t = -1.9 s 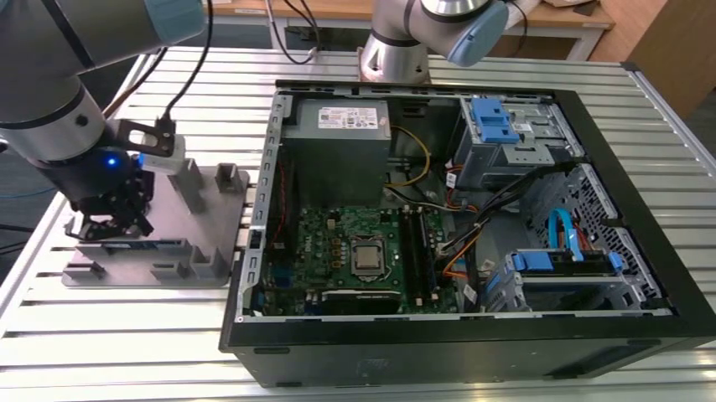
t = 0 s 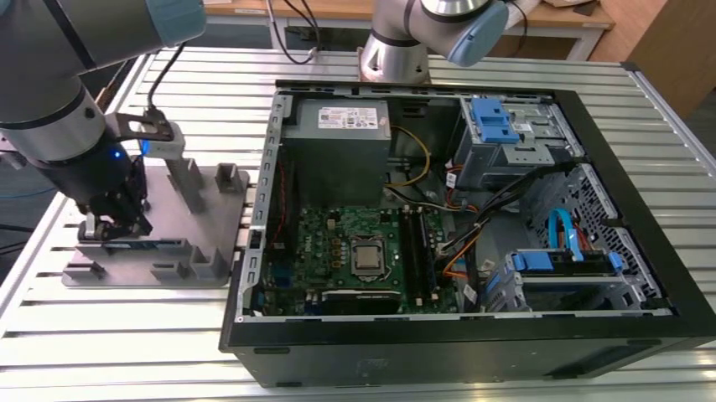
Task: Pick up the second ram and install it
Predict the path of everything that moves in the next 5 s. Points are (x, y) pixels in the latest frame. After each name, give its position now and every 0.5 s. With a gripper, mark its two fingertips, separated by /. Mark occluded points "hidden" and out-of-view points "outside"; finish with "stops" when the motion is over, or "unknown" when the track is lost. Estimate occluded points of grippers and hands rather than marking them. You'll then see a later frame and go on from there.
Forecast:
gripper: (142, 232)/(142, 232) (142, 232)/(142, 232) (142, 232)/(142, 232) (142, 232)/(142, 232) (142, 231)/(142, 233) (143, 228)/(141, 237) (141, 233)/(138, 242) (139, 236)/(137, 245) stops

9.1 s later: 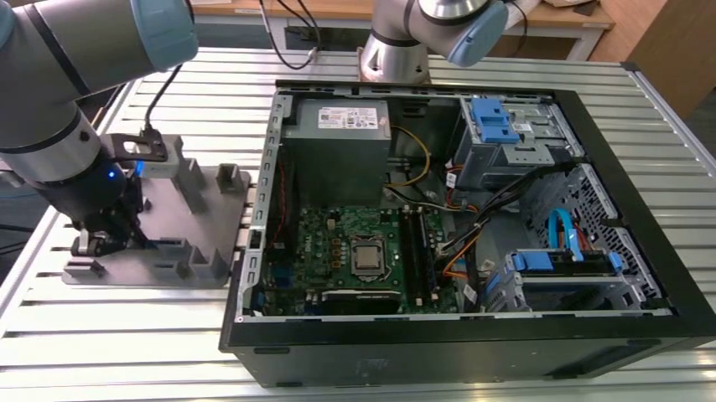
RAM stick: (133, 243) (133, 243) (133, 243) (133, 243) (133, 243) (133, 243) (130, 240) (127, 237) (125, 235) (121, 231) (120, 228)
gripper: (138, 244)/(137, 246) (138, 244)/(137, 246) (137, 244)/(137, 247) (137, 244)/(137, 247) (138, 244)/(137, 247) (138, 244)/(137, 247) (137, 243)/(136, 246) (132, 237)/(131, 239) (130, 234)/(129, 236) (127, 231)/(126, 233) (126, 228)/(125, 231)

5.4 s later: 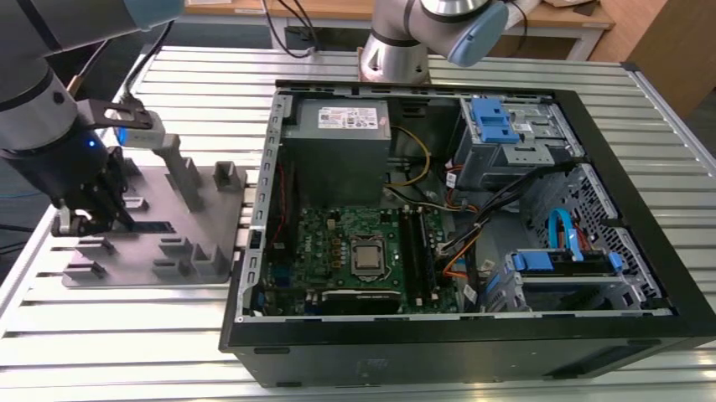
RAM stick: (119, 227) (117, 225) (116, 224) (114, 222) (113, 220) (111, 217) (110, 216) (109, 213) (106, 210) stops
gripper: (125, 227)/(124, 230) (123, 225)/(122, 228) (121, 223)/(120, 225) (120, 221)/(119, 224) (118, 219)/(117, 222) (117, 217)/(115, 220) (115, 215)/(114, 218) (114, 213)/(112, 216) (112, 210)/(110, 213) stops

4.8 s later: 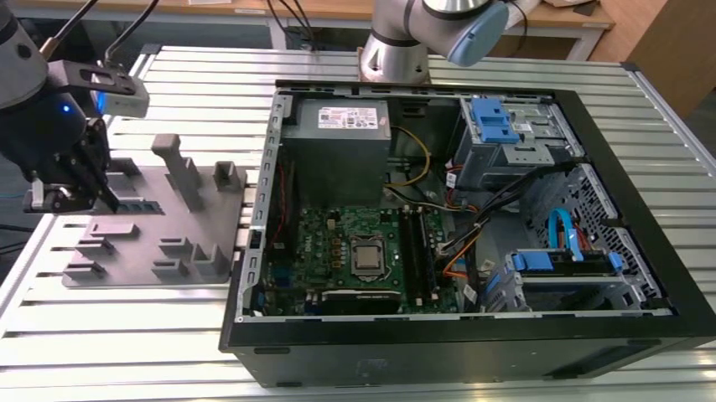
RAM stick: (104, 208) (103, 206) (102, 204) (100, 202) (97, 200) (95, 197) (92, 194) (90, 191) (87, 189) (82, 184) (78, 178)
gripper: (109, 208)/(108, 210) (108, 206)/(107, 209) (107, 205)/(106, 208) (105, 202)/(104, 205) (103, 200)/(102, 203) (101, 198)/(100, 201) (99, 194)/(97, 197) (96, 192)/(95, 195) (94, 188)/(92, 191) (90, 184)/(89, 187) (86, 179)/(84, 182)

